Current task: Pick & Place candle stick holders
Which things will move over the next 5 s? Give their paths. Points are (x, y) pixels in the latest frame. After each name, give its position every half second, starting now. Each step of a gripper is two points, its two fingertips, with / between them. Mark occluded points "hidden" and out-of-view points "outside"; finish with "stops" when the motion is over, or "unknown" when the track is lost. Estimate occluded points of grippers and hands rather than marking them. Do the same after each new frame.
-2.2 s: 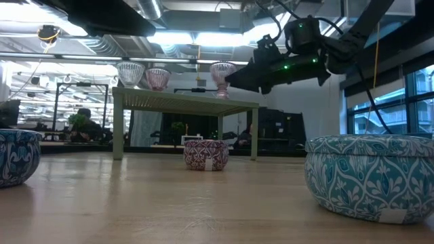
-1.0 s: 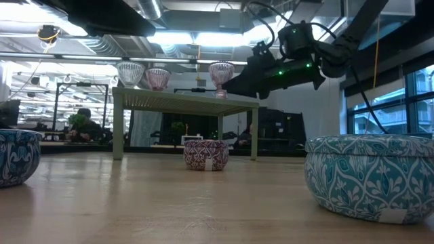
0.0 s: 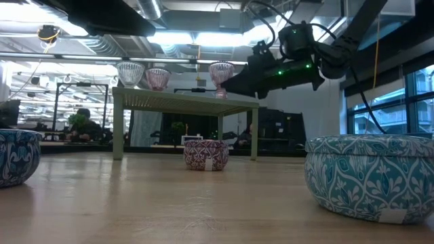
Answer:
pink ribbed glass candle holder: (221, 79) (221, 79) (221, 79) (221, 79) (221, 79) (221, 79) (220, 79) (219, 79) (218, 75) (216, 70) (214, 66)
robot's right gripper: (220, 86)/(225, 90) (218, 85)/(223, 89) (216, 87)/(222, 91) (216, 86)/(221, 90) (217, 85)/(221, 89) (217, 86)/(221, 89) (218, 88)/(220, 90) (218, 89)/(220, 91) (218, 85)/(220, 87) (217, 77)/(220, 78) (215, 74)/(218, 76)

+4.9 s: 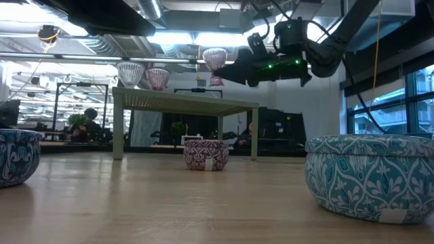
pink ribbed glass candle holder: (215, 66) (212, 65) (203, 70) (195, 75) (192, 78) (191, 81) stops
robot's right gripper: (214, 73)/(217, 75) (215, 70)/(218, 71) (206, 70)/(208, 72) (192, 77)/(195, 79) (191, 85)/(193, 87) (191, 91)/(194, 93) (191, 94)/(194, 96) (191, 99)/(195, 101) (192, 97)/(196, 99) (194, 97)/(198, 99) (199, 101)/(202, 103)

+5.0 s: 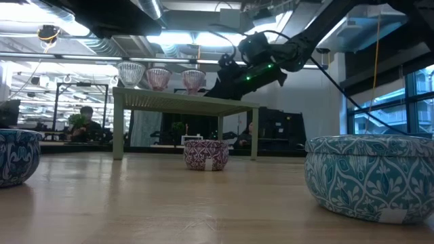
robot's right gripper: (199, 101)/(202, 103) (206, 95)/(207, 96) (205, 95)/(205, 95) (230, 64)/(230, 64) (248, 37)/(248, 37) (219, 83)/(219, 83) (203, 89)/(203, 89) (202, 84)/(202, 84) (200, 81)/(200, 81) (198, 73)/(198, 73) (199, 78)/(199, 78)

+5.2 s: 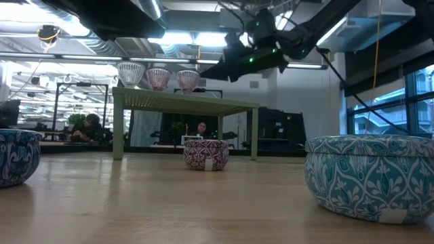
amber ribbed glass candle holder: hidden hidden hidden hidden hidden hidden (364, 52) (316, 59) (269, 66) (231, 72) (229, 75)
robot's left gripper: (162, 35)/(162, 34) (166, 36)/(166, 34) (176, 48)/(177, 46) (177, 48)/(178, 46) (184, 31)/(184, 29) (184, 30)/(183, 26) (179, 22)/(177, 19) (173, 16)/(170, 12) (176, 22)/(174, 18) stops
robot's right gripper: (200, 75)/(200, 75) (244, 26)/(243, 26) (321, 10)/(311, 25) outside outside outside (324, 45)/(321, 46) (249, 54)/(249, 54) (234, 68)/(235, 68) (234, 75)/(235, 76) (229, 82)/(231, 83)

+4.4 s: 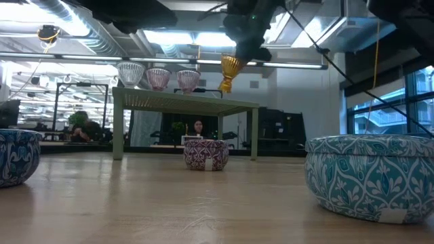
amber ribbed glass candle holder: (231, 72) (230, 75) (228, 77) (227, 80) (223, 81) (219, 81) stops
robot's right gripper: (236, 69)/(237, 70) (229, 82)/(231, 83) (230, 81)/(232, 82) (226, 79)/(230, 82) (223, 77)/(226, 80) (221, 70)/(224, 73) (237, 46)/(239, 50) (253, 52)/(253, 52) (245, 68)/(245, 68) (222, 81)/(222, 81) (214, 90)/(214, 90)

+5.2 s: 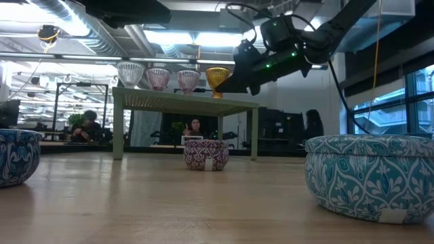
robot's right gripper: (216, 91)/(216, 91) (220, 92)/(220, 92) (219, 91)/(219, 91) (215, 92)/(215, 92) (208, 95)/(208, 95) (210, 96)/(210, 96) (214, 98)/(214, 98) (215, 97)/(215, 97) (215, 94)/(215, 94) (206, 92)/(206, 92) (194, 77)/(195, 77)

